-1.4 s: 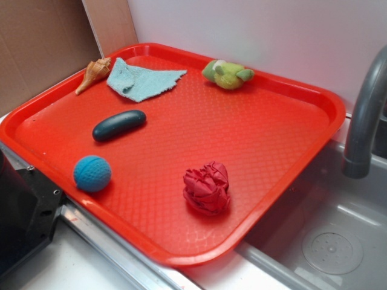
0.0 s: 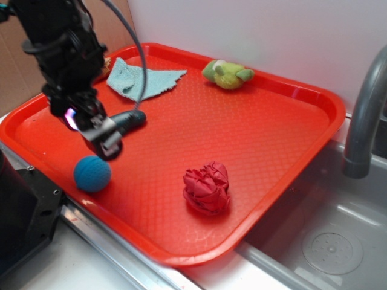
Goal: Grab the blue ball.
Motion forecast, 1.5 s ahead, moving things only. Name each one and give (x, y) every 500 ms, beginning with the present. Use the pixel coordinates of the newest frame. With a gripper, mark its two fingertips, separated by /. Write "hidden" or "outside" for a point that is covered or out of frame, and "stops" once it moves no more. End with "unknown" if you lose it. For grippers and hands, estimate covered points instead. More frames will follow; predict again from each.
blue ball: (93, 174) (91, 172) (88, 166) (77, 119)
robot's right gripper: (86, 131)/(111, 151) (88, 174)/(112, 201) (94, 169)/(119, 193) (90, 151)/(105, 166)

